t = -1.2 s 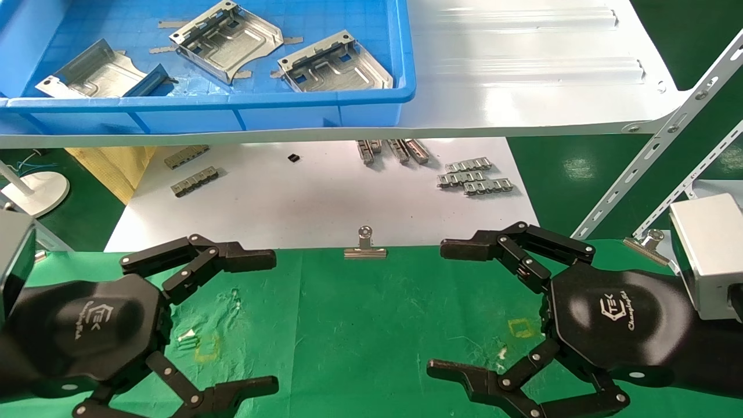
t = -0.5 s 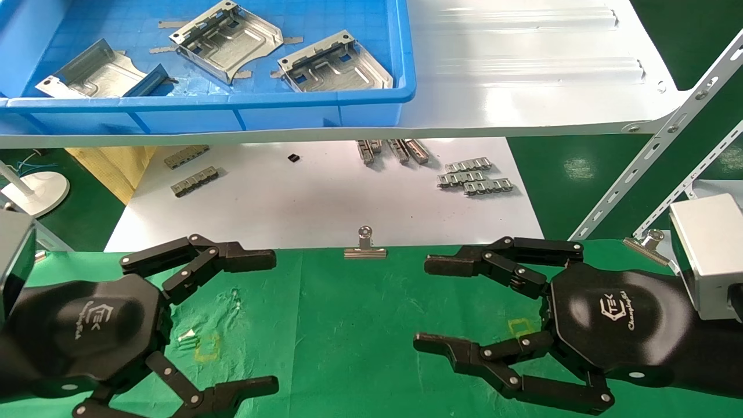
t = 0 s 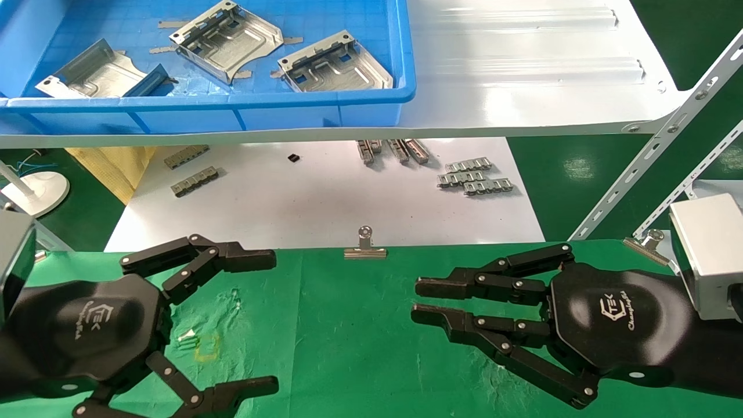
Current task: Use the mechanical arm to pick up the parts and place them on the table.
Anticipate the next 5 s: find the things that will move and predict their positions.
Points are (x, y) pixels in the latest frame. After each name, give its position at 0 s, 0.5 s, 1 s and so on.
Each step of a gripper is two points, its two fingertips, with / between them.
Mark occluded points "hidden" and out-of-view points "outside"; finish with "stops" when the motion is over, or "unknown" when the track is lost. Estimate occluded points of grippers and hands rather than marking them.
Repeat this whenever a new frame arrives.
stamped metal bracket plate: (228, 41) (228, 41) (228, 41) (228, 41) (228, 41) (228, 41) (228, 41) (228, 41) (228, 41) (228, 40) (228, 8)
robot's left gripper: (274, 369)/(272, 265) (274, 369)/(272, 265) (274, 369)/(272, 265) (274, 369)/(272, 265) (275, 366)/(272, 262) (272, 161)/(247, 86) (232, 0)/outside (233, 21)/outside (225, 15)/outside (225, 2)/outside outside
robot's right gripper: (416, 319)/(418, 286) (416, 306)/(416, 298) (416, 305)/(416, 299) (416, 305)/(416, 299) (416, 305)/(416, 299) (416, 306)/(416, 298) (416, 317)/(418, 288) (423, 345)/(427, 266) (434, 366)/(438, 253) stops

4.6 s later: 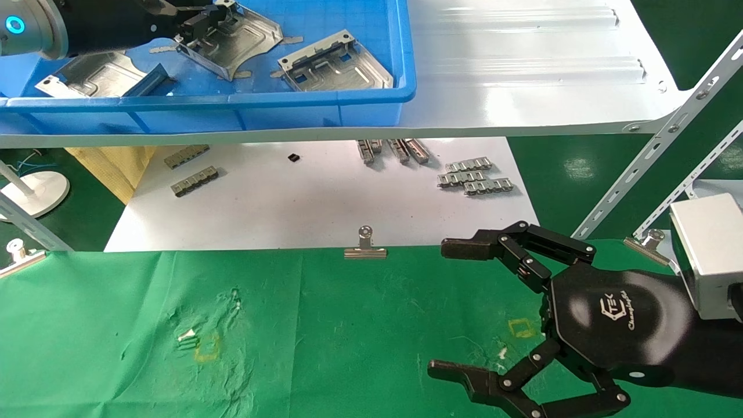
stamped metal bracket plate: (229, 39) (228, 0) (216, 121) (205, 242) (194, 363) (195, 372) (211, 353) stops
robot's left gripper: outside outside outside (253, 196)/(252, 185) (227, 317)/(228, 308) (223, 325)/(223, 317) (224, 308)/(224, 294) (224, 296)/(218, 264) (230, 307)/(221, 253) (249, 311)/(239, 246) (262, 319)/(254, 244)

